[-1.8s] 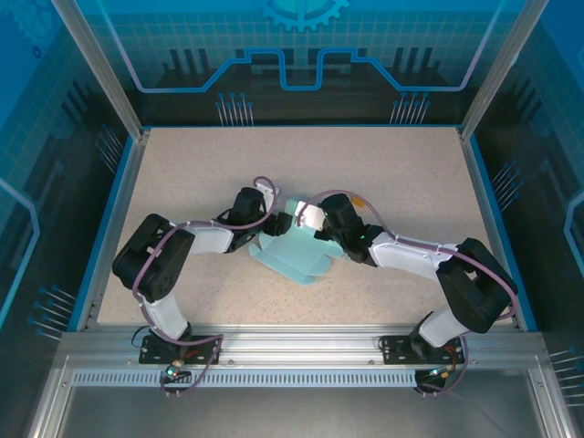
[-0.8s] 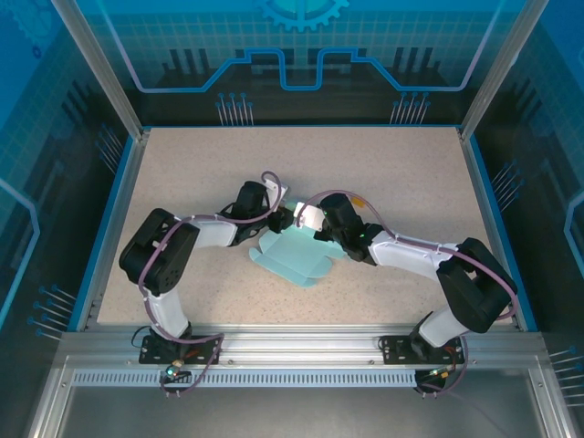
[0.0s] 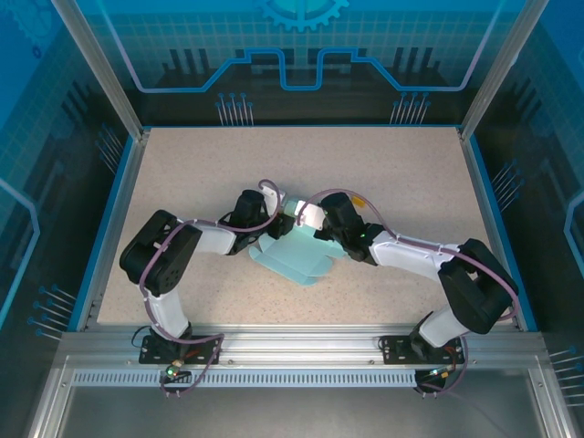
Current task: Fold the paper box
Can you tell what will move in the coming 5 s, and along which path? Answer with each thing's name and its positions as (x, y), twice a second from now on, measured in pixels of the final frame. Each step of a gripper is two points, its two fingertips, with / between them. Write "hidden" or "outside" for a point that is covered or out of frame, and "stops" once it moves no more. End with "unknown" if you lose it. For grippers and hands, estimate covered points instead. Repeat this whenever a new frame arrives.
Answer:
robot's right gripper: (317, 210)/(317, 209) (317, 208)/(317, 208) (313, 213)/(318, 203) (309, 214)/(319, 200) (313, 208)/(324, 195) (302, 203)/(313, 194) (294, 207)/(305, 201) stops

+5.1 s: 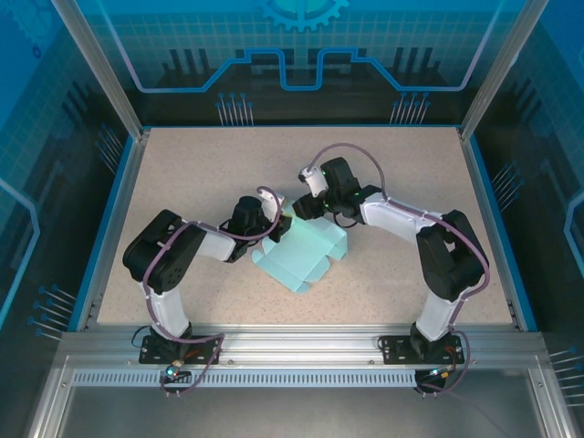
light blue paper box: (299, 244) (294, 238) (287, 236) (285, 237) stops
robot's left gripper: (287, 216)/(290, 218) (275, 212)/(278, 213) (262, 220)/(265, 221) stops
robot's right gripper: (296, 207)/(306, 200) (310, 191)/(323, 184) (311, 222)/(329, 212) (301, 219)/(320, 208) (294, 224)/(312, 214) (293, 226)/(310, 217) (304, 236)/(323, 227) (309, 241)/(328, 234) (312, 240)/(331, 237) (308, 238)/(327, 234) (296, 229)/(315, 223)

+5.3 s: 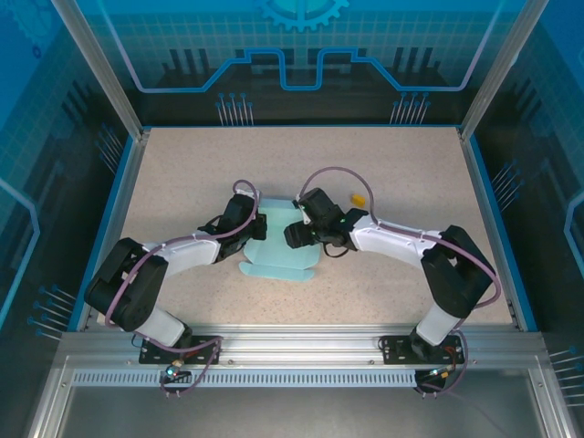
robot's right gripper: (290, 235)/(309, 229) (288, 237)/(306, 230) (293, 235)/(312, 227) (308, 229)/(326, 218) (348, 213)/(367, 209) (335, 221)/(350, 217) (317, 223)/(330, 218) (311, 223)/(324, 217) (328, 212)/(343, 202) (328, 213)/(340, 209) (311, 215)/(318, 210)

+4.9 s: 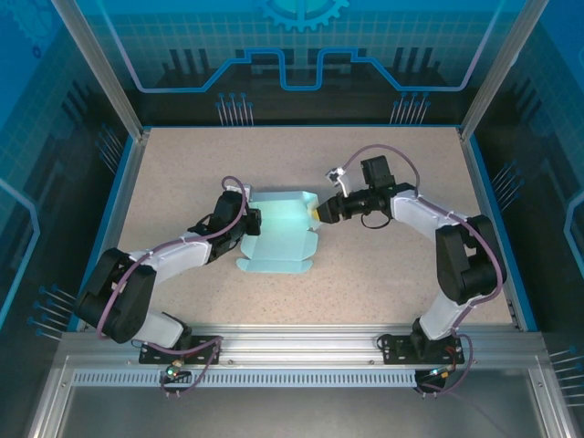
robot's right gripper: (313, 214)/(320, 209) (306, 219)/(312, 214) (303, 219)/(309, 213) (298, 219)/(307, 212) (295, 219)/(304, 212) (293, 220)/(303, 213) (297, 210)/(303, 207) (303, 206)/(307, 204) (307, 203)/(311, 201) (309, 202)/(313, 200) (309, 205)/(317, 202)

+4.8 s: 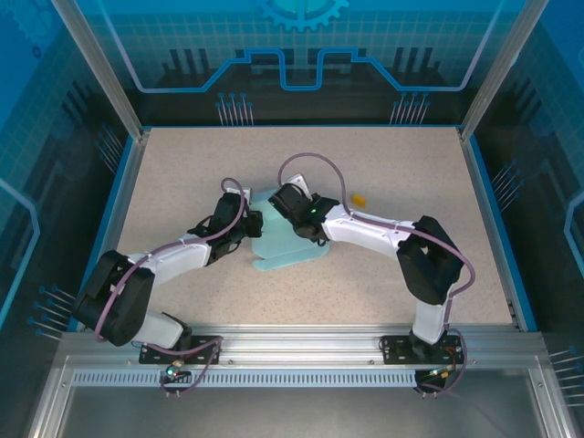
robot's left gripper: (256, 217)/(258, 217) (257, 217)/(259, 217) (256, 219)/(258, 219) (256, 219)/(258, 219) (256, 219)/(259, 219) (258, 219)/(261, 219) (256, 220)/(258, 220) (249, 221)/(251, 221) (255, 222)/(258, 223) (255, 228)/(258, 229) (266, 221)/(273, 224)
robot's right gripper: (309, 205)/(315, 201) (309, 207)/(321, 202) (299, 212)/(319, 205) (304, 211)/(314, 208) (307, 209)/(313, 207) (311, 206)/(315, 205) (302, 212)/(317, 206) (293, 209)/(314, 200) (325, 206)/(347, 198) (339, 214)/(361, 208) (343, 218)/(364, 213)

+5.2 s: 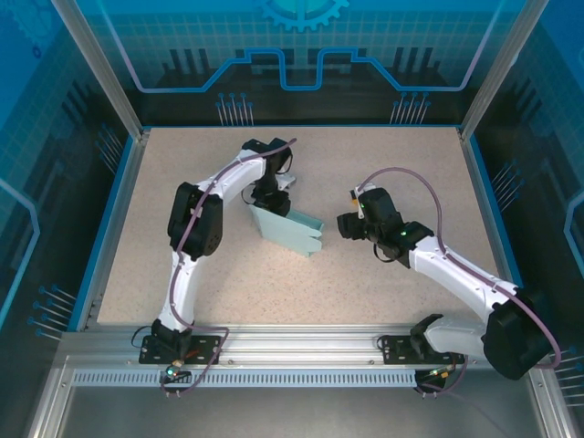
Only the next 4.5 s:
light blue paper box: (287, 229) (287, 229) (287, 229) (284, 232) (277, 237) (289, 233) (305, 223) (312, 218) (310, 220) (306, 224)
robot's left gripper: (269, 213)/(280, 218) (271, 186)/(288, 192) (216, 174)/(237, 171) (208, 238)/(226, 230) (227, 253)/(242, 245) (254, 238)/(268, 232) (285, 201)/(298, 196) (263, 193)/(277, 188) (253, 201)/(268, 196) (247, 209)/(264, 204)
robot's right gripper: (344, 219)/(366, 214) (333, 220)/(352, 216) (307, 215)/(321, 213) (300, 234)/(313, 233) (297, 239)/(311, 237) (319, 223)/(334, 223) (339, 201)/(354, 200) (333, 191)/(344, 191) (323, 202)/(333, 201) (320, 215)/(329, 214)

